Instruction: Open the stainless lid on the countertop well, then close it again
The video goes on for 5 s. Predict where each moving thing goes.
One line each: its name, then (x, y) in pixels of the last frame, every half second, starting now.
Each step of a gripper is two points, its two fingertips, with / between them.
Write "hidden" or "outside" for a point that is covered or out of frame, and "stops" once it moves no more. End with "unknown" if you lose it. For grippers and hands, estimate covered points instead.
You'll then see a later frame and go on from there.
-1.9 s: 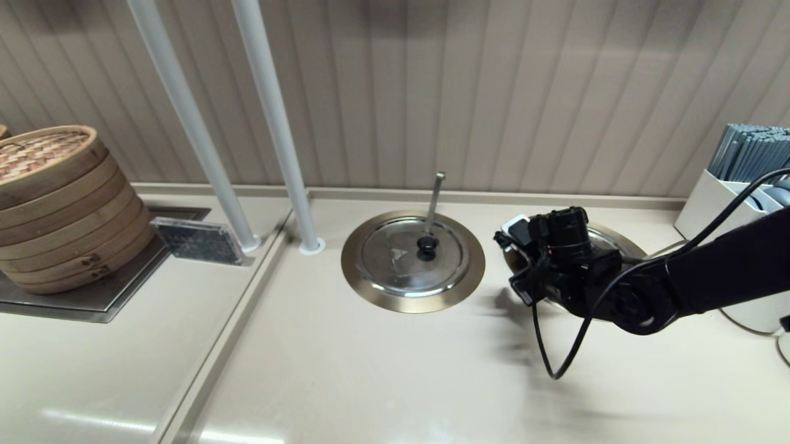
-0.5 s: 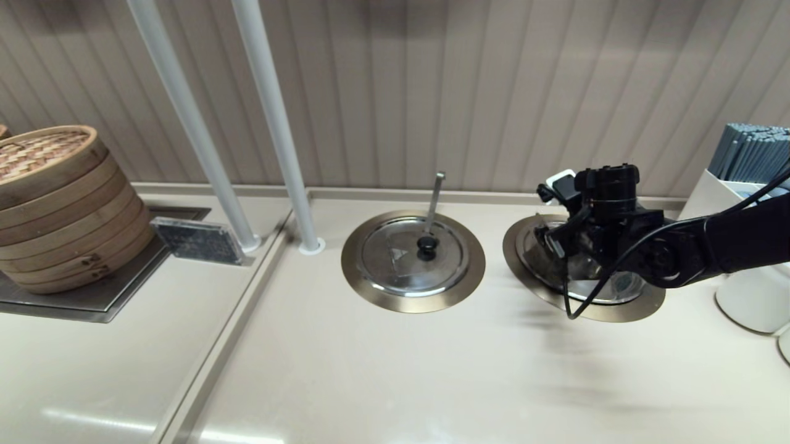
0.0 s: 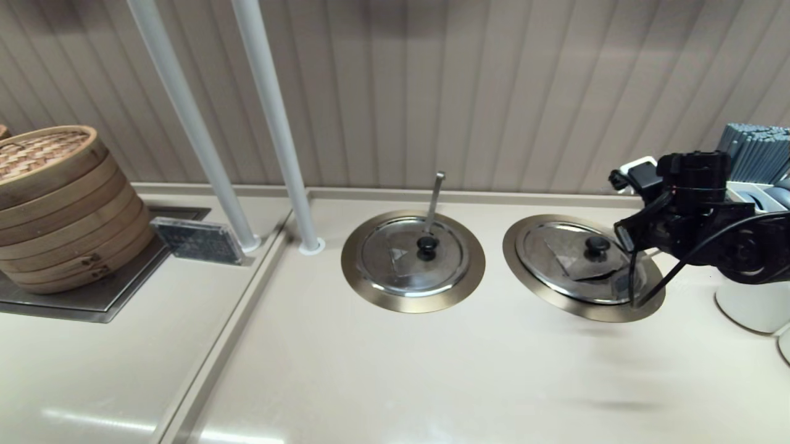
steel ladle: (647, 255) (647, 255) (647, 255) (647, 255) (645, 248) (642, 236) (639, 231) (635, 225) stops
robot's right gripper: (616, 229)/(665, 212) (641, 209)/(700, 205) (630, 271)/(685, 288) (624, 258)/(669, 279) (604, 249)/(644, 268) (600, 231)/(637, 249) (593, 224)/(628, 241) (576, 225)/(610, 241) (593, 242)/(630, 260) (624, 232)/(666, 253) (622, 223)/(663, 243)

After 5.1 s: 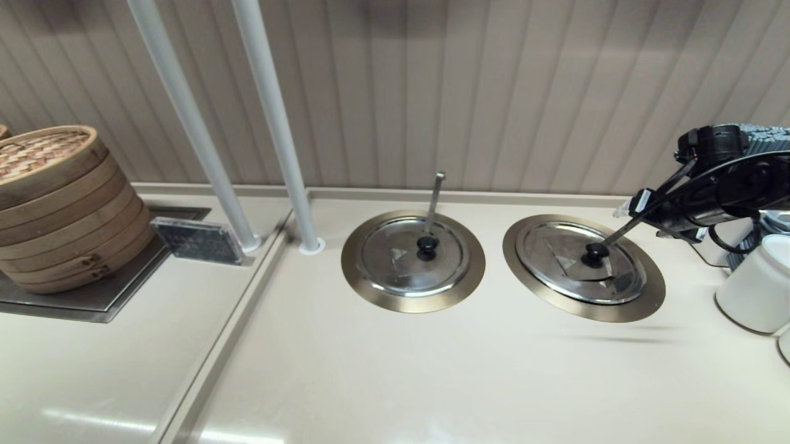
steel ladle: (634, 224) (634, 224) (634, 224) (636, 225) (639, 229) (642, 233) (644, 238) (645, 240) (640, 231) (634, 226) (634, 225)
robot's right gripper: (617, 216)/(657, 235) (598, 222)/(635, 236) (598, 226)/(634, 240) (611, 225)/(648, 240) (624, 225)/(663, 241) (631, 235)/(671, 251) (639, 238)/(681, 256) (639, 234)/(680, 252) (620, 221)/(657, 238) (591, 224)/(625, 239) (606, 230)/(643, 246)

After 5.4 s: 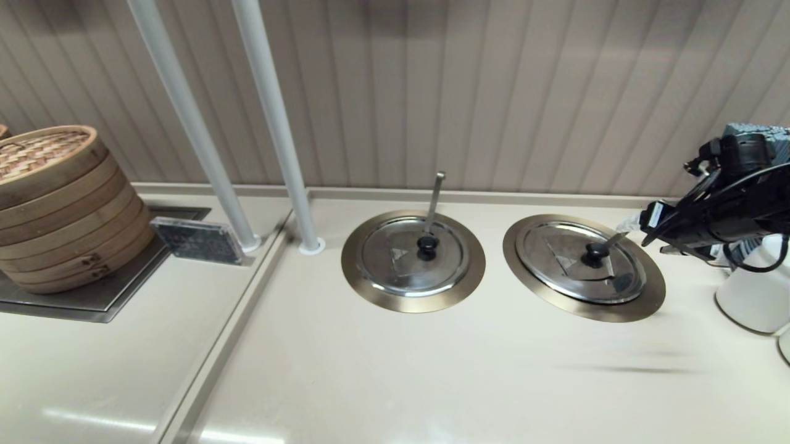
robot's right gripper: (620, 231)/(661, 251) (674, 246)/(720, 263) outside outside outside outside outside outside outside outside outside

